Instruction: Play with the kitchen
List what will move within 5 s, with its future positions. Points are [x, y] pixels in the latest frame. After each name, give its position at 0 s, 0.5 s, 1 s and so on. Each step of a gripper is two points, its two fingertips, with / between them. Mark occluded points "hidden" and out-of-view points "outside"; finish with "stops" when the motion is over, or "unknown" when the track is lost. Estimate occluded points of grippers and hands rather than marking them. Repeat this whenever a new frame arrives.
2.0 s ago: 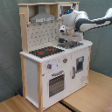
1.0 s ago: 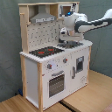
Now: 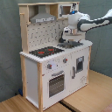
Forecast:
small silver metal pot: [68, 48] [68, 48] [68, 48] [68, 48] [68, 48] [68, 48] [68, 47] [68, 45] [69, 46] [70, 46] [67, 44]
gripper: [69, 43]/[78, 43] [69, 44]/[77, 43] [68, 45]/[76, 45] [66, 46]/[74, 46] [67, 49]/[75, 47] [68, 49]/[72, 48] [71, 47]/[71, 47] [71, 45]/[71, 45] [73, 46]/[73, 46] [76, 45]/[76, 45] [74, 42]/[74, 42]

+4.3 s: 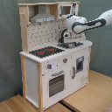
small silver metal pot: [71, 46] [68, 44] [65, 43] [62, 43] [58, 41] [54, 42] [51, 43] [48, 44] [46, 45] [44, 45] [44, 46]
gripper: [75, 45]/[75, 45] [75, 43]/[75, 43] [71, 42]/[71, 42] [67, 43]/[67, 43] [64, 42]/[64, 42] [60, 43]/[60, 43] [57, 45]/[57, 45] [54, 46]/[54, 46] [53, 46]/[53, 46] [50, 47]/[50, 47] [50, 47]/[50, 47]

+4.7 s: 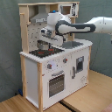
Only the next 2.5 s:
small silver metal pot: [43, 45] [44, 47] [44, 48] [43, 49] [41, 50] [40, 50]
gripper: [50, 47]/[50, 47] [50, 49]/[50, 49] [51, 50]/[51, 50] [49, 51]/[49, 51] [46, 51]/[46, 51] [42, 49]/[50, 52]

